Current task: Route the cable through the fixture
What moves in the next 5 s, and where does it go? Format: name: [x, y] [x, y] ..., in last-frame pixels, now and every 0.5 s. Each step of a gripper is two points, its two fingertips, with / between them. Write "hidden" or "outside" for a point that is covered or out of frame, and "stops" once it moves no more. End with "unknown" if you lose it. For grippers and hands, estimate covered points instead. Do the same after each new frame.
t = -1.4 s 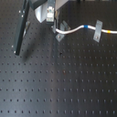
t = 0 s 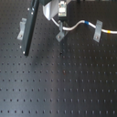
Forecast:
white cable with colored bands: [78, 24] [78, 22] [78, 20] [78, 20] [77, 21] [77, 22] [77, 23] [77, 26] [76, 27] [75, 28] [75, 30]
robot gripper: [61, 32]/[62, 30] [62, 27]/[63, 25] [63, 22]/[64, 20] [63, 19]/[64, 18] [62, 19]/[63, 18] [61, 18]/[63, 18] [64, 19]/[66, 18] [66, 20]/[68, 20] [65, 19]/[67, 20] stops

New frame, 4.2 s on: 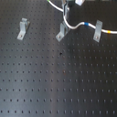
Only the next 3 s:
white cable with colored bands: [75, 27] [75, 29] [75, 30] stops
robot gripper: [64, 18]/[66, 20] [65, 19]/[67, 20] [65, 19]/[67, 20] [65, 20]/[67, 21] [64, 21]/[66, 22] [63, 21]/[65, 23] [61, 21]/[63, 22]

